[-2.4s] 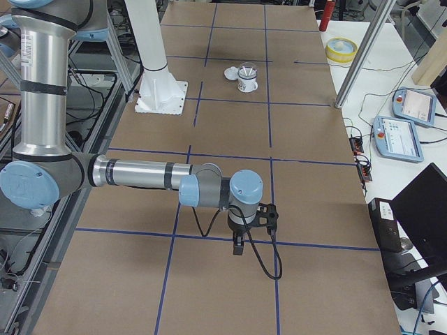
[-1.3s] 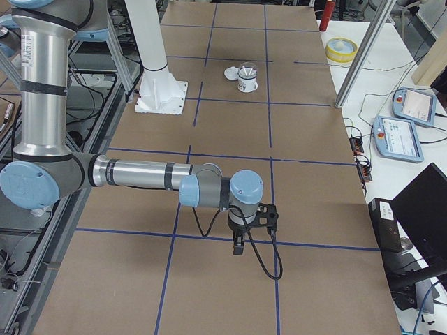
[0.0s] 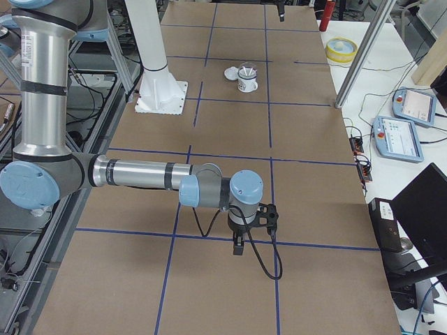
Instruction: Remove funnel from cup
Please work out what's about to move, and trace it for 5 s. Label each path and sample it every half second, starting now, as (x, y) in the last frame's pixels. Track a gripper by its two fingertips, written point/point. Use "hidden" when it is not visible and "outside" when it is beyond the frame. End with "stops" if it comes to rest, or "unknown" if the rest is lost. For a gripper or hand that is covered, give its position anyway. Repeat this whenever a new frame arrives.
clear funnel: (247, 70) (247, 70) (247, 70) (247, 70) (247, 69) (247, 69) (249, 65) (252, 55) (255, 46) (275, 36) (291, 39)
robot's left gripper: (278, 20)/(280, 25) (265, 52)/(271, 60) (256, 69)/(261, 79) (253, 72)/(258, 81) (251, 76)/(253, 82) (250, 77)/(251, 80) (248, 76)/(249, 77) (247, 73)/(247, 73) (251, 57)/(251, 57) (282, 37)/(283, 37) (313, 34)/(314, 34)

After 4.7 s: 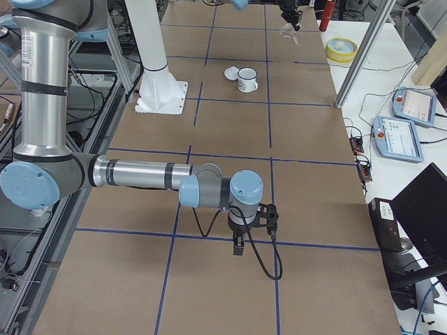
clear funnel: (288, 32) (293, 45) (297, 58) (299, 66) stops
robot's left gripper: (298, 32)/(299, 32) (318, 40)/(318, 39) (308, 58)/(308, 57) (304, 63)/(305, 63) (302, 64)/(305, 63) (294, 54)/(304, 52) (272, 34)/(277, 39) (249, 44)/(251, 51) (239, 58)/(239, 66) (239, 63)/(239, 70) (236, 66)/(235, 73)

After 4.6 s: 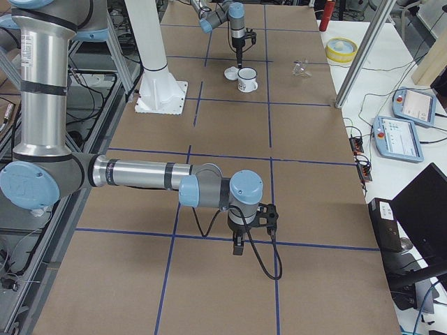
white lid with knob: (232, 73) (232, 73) (232, 73) (232, 73) (233, 72) (233, 68) (234, 65) (236, 63) (241, 64) (247, 66) (249, 68)
robot's left gripper: (239, 64)/(238, 71) (235, 66)/(234, 74) (232, 68)/(231, 75) (232, 69)/(231, 75) (232, 69)/(232, 75) (231, 70)/(231, 74) (231, 68)/(231, 71) (234, 56)/(234, 59) (242, 55)/(243, 59) (248, 63)/(249, 67) (249, 65)/(250, 69)

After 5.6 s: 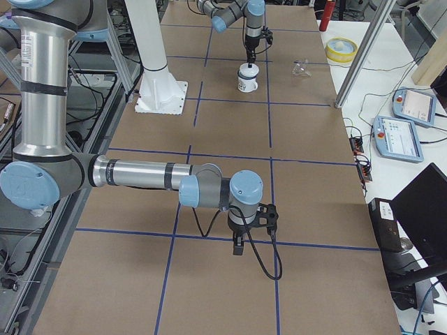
robot's left gripper: (247, 66)/(248, 70) (246, 67)/(247, 70) (245, 68)/(246, 71) (245, 68)/(245, 71) (244, 64)/(246, 72) (251, 49)/(253, 57) (269, 17)/(267, 25) outside outside stops

